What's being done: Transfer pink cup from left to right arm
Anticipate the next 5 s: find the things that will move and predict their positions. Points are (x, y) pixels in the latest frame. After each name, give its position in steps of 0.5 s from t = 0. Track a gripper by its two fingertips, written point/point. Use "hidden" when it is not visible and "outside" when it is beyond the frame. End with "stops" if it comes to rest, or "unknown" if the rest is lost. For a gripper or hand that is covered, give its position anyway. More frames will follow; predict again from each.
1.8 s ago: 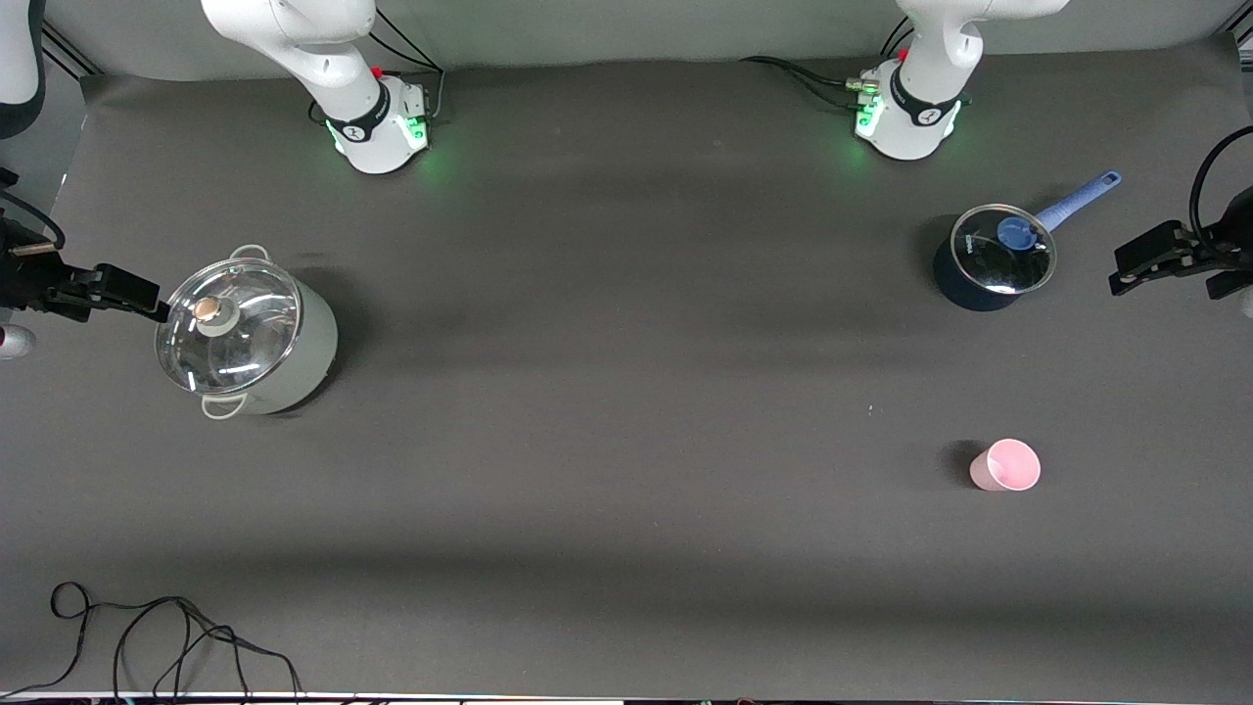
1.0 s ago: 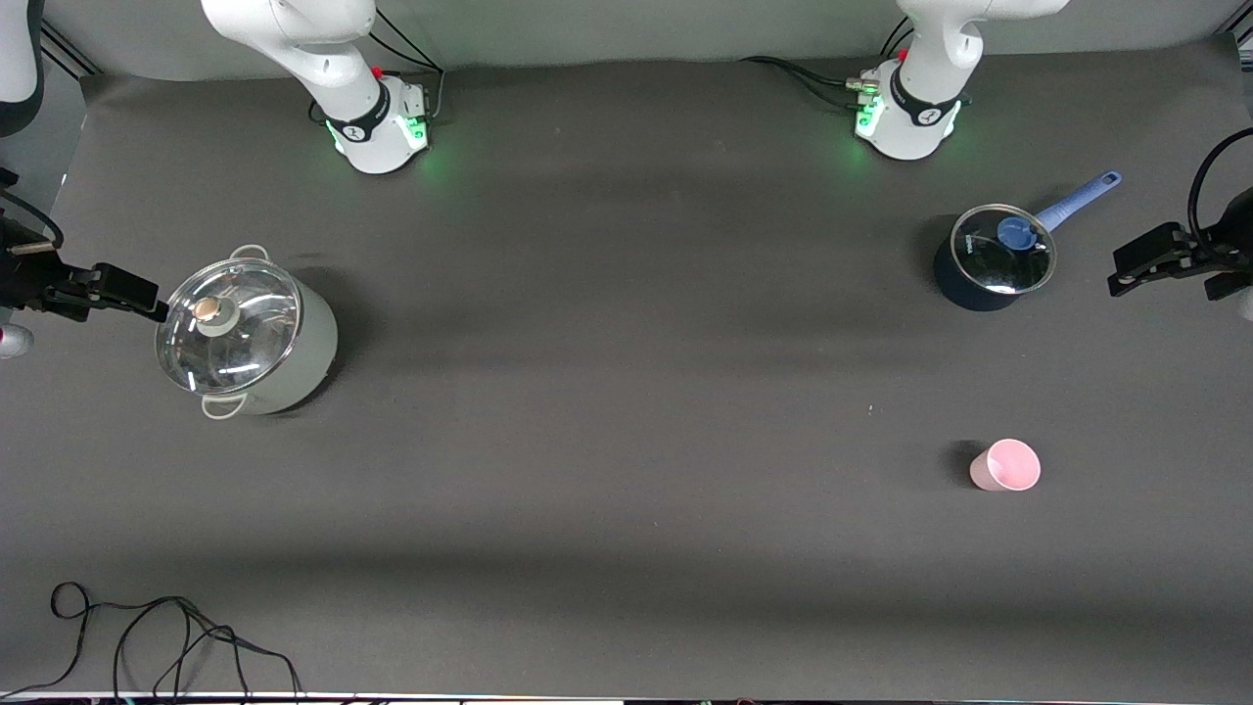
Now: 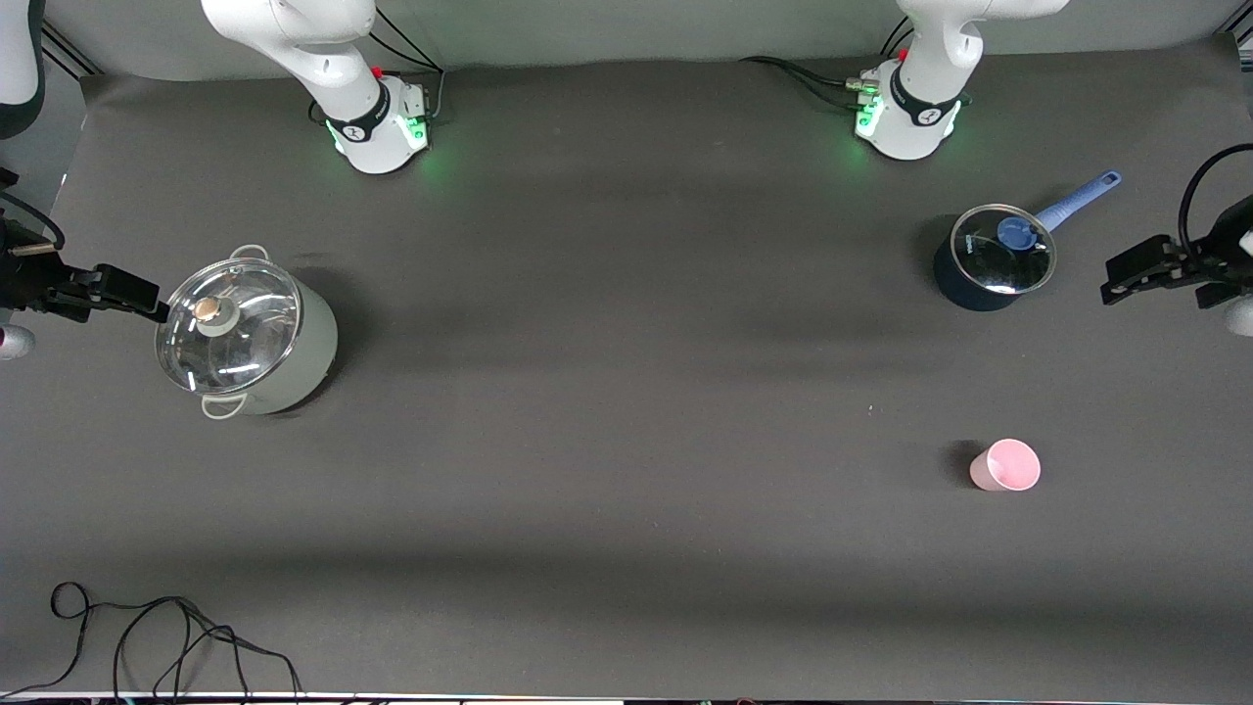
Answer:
robot's left gripper: (1107, 297)/(1195, 301) (1082, 335)/(1165, 339) (1030, 398)/(1103, 402) (991, 443)/(1055, 446) (967, 460)/(1027, 464) (1035, 453)/(1093, 482) (1072, 418)/(1107, 471) (1068, 402)/(1088, 462) (1057, 398)/(1074, 458) (1053, 407)/(1071, 464) (1049, 420)/(1070, 475)

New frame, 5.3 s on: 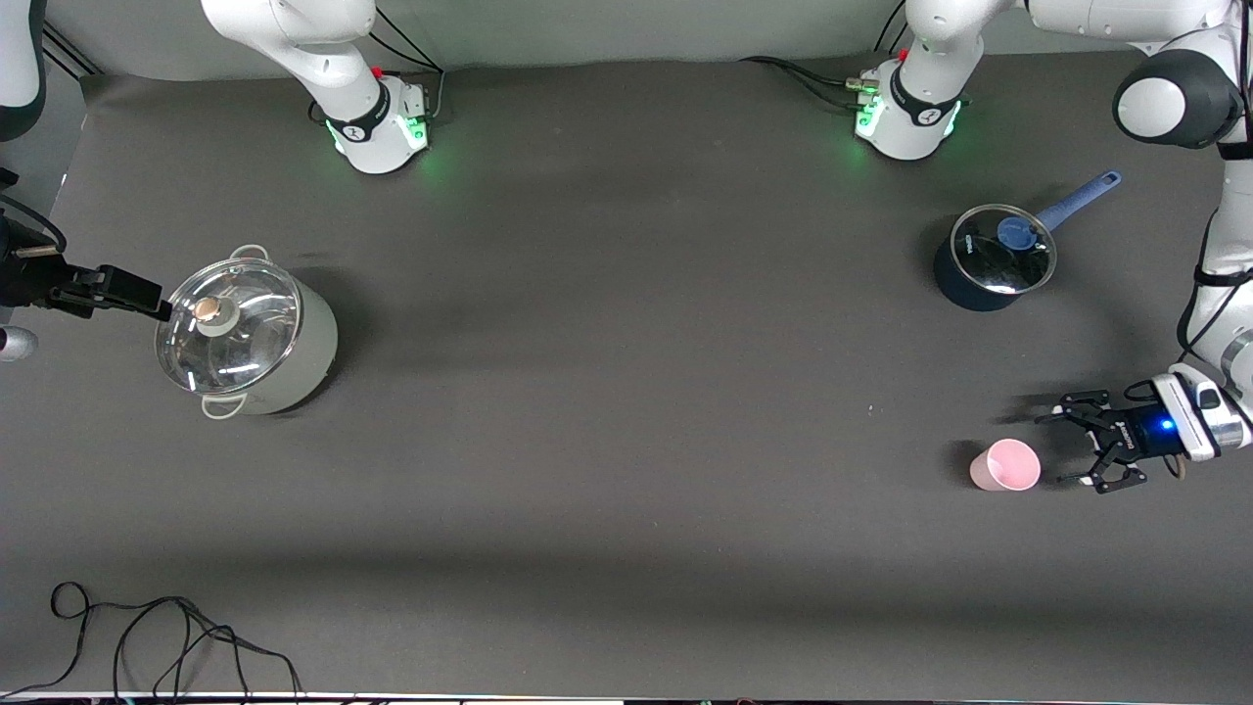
pink cup: (1006, 466) (1006, 466) (1006, 466) (1006, 466) (1004, 468) (993, 483) (943, 535) (825, 586) (696, 562) (585, 491) (516, 434)
robot's left gripper: (1039, 424)/(1060, 478) (1026, 437)/(1049, 490) (1009, 439)/(1031, 491) (994, 447)/(1017, 499) (978, 455)/(997, 499) (969, 464)/(984, 503) (931, 522)/(949, 566) (788, 585)/(814, 632) (643, 555)/(675, 598) (539, 480)/(573, 518) (491, 433)/(526, 470)

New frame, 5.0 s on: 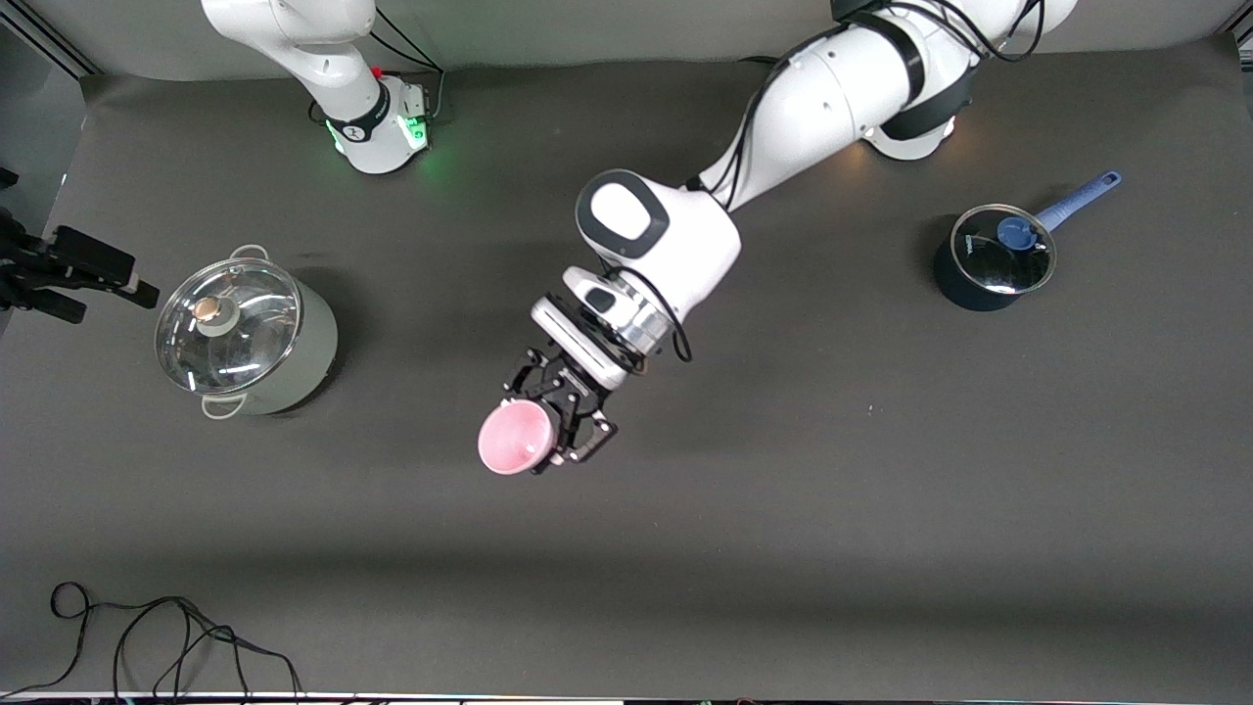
pink cup: (519, 437) (492, 410) (495, 413) stops
robot's left gripper: (496, 437)/(531, 474) (471, 416)/(507, 449) (472, 420)/(509, 452) (472, 420)/(510, 452) (472, 420)/(510, 452) (472, 420)/(510, 452) (472, 420)/(510, 453) (473, 421)/(511, 453) (471, 419)/(508, 452) (471, 420)/(508, 452) (471, 411)/(523, 456)
robot's right gripper: (86, 315)/(154, 301) (101, 311)/(170, 292) (188, 347)/(247, 322) (287, 376)/(355, 350) (339, 409)/(409, 391) (392, 427)/(463, 416) (421, 427)/(492, 416) (430, 427)/(486, 421) (466, 424)/(468, 423) stops

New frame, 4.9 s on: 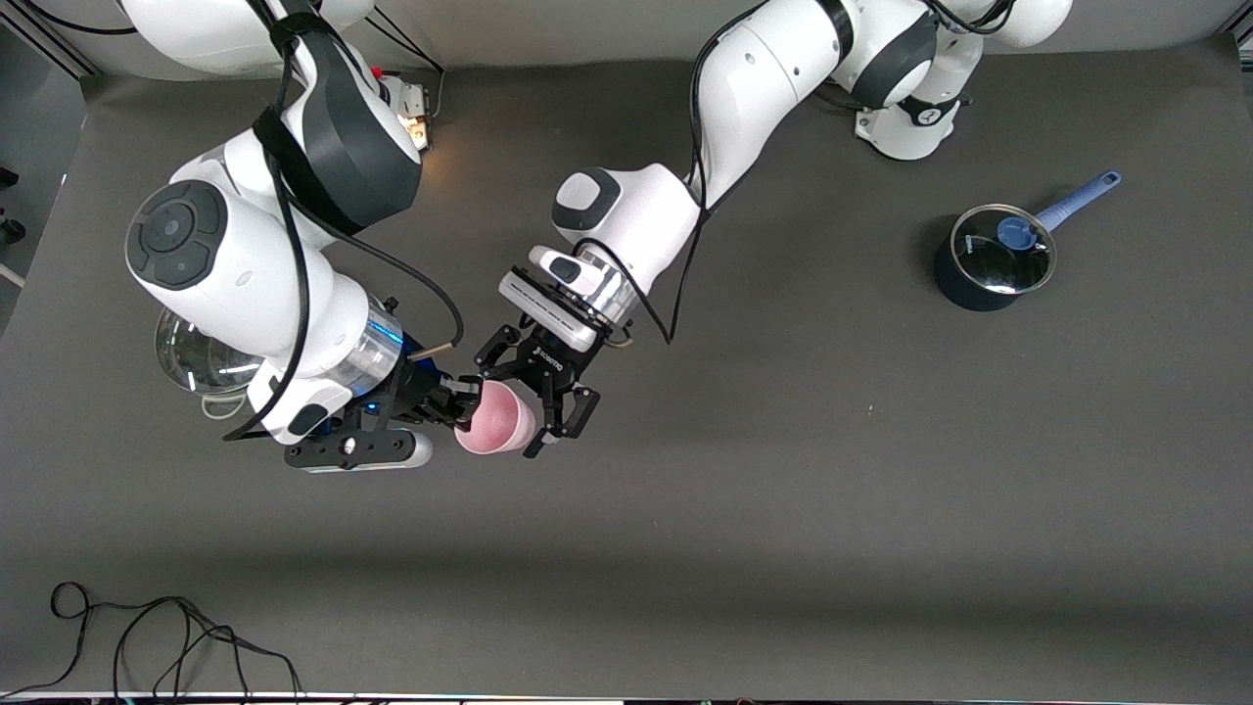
pink cup: (495, 417) (473, 442) (396, 472) (268, 488) (269, 493) (270, 498) (271, 504) (295, 508) (306, 507) (314, 501) (317, 495)
robot's left gripper: (471, 411)/(523, 457) (470, 411)/(522, 456) (489, 434)/(545, 488) (575, 420)/(626, 491) (771, 390)/(817, 465) (914, 353)/(972, 418) (1009, 342)/(1088, 384) (1093, 340)/(1180, 356) (1124, 333)/(1210, 343) (1124, 304)/(1210, 316) (1129, 301)/(1213, 311)
robot's right gripper: (466, 424)/(468, 424) (451, 446)/(453, 446) (368, 480)/(370, 481) (232, 485)/(234, 485) (189, 454)/(192, 454) (210, 477)/(212, 477) (246, 506)/(248, 506) (272, 513)/(274, 513) (281, 509)/(283, 509) (289, 504)/(291, 504) (294, 498)/(296, 498)

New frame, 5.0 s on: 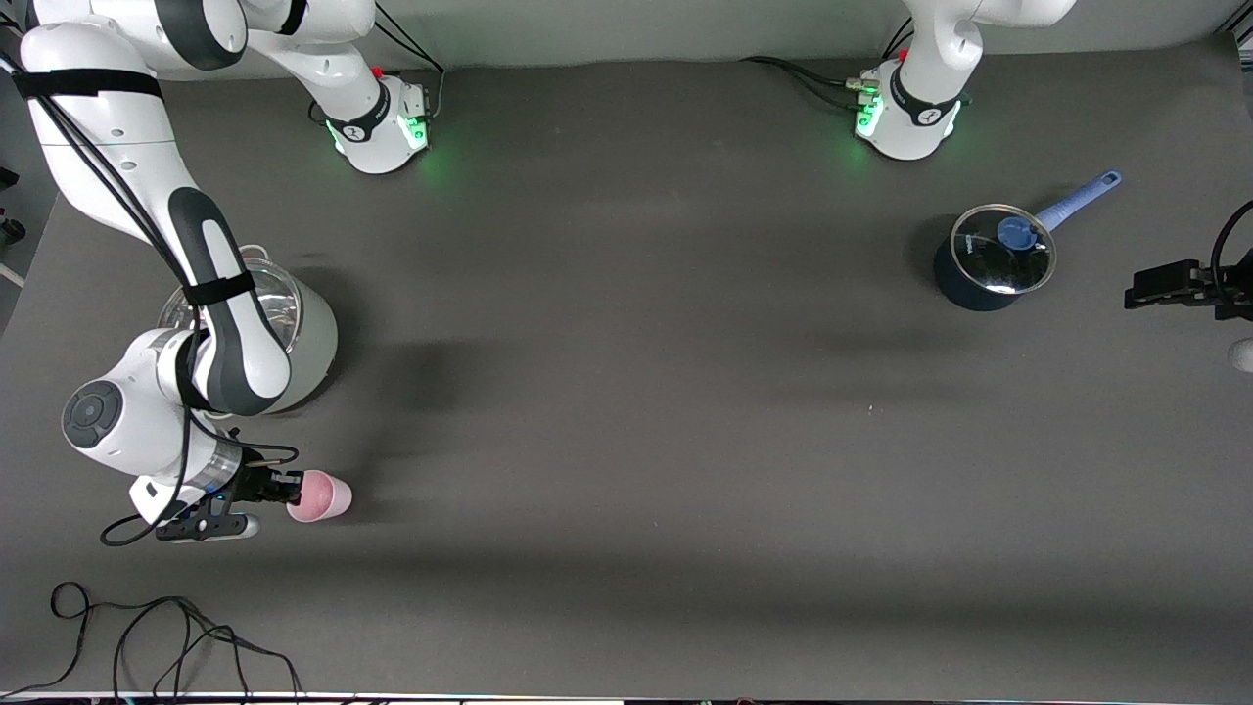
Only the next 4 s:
robot's left gripper: (1129, 301)/(1213, 311) (1136, 293)/(1223, 307) (1123, 295)/(1208, 309) (1129, 288)/(1213, 301) (1129, 289)/(1210, 305) (1122, 283)/(1206, 300) (1134, 291)/(1222, 308) (1116, 291)/(1209, 311) (1060, 279)/(1149, 296)
robot's right gripper: (294, 498)/(296, 498) (291, 498)/(298, 497) (264, 498)/(307, 495) (199, 462)/(258, 455) (114, 395)/(183, 387) (100, 350)/(171, 342) (102, 321)/(172, 322) (87, 341)/(161, 343) (59, 337)/(134, 339)

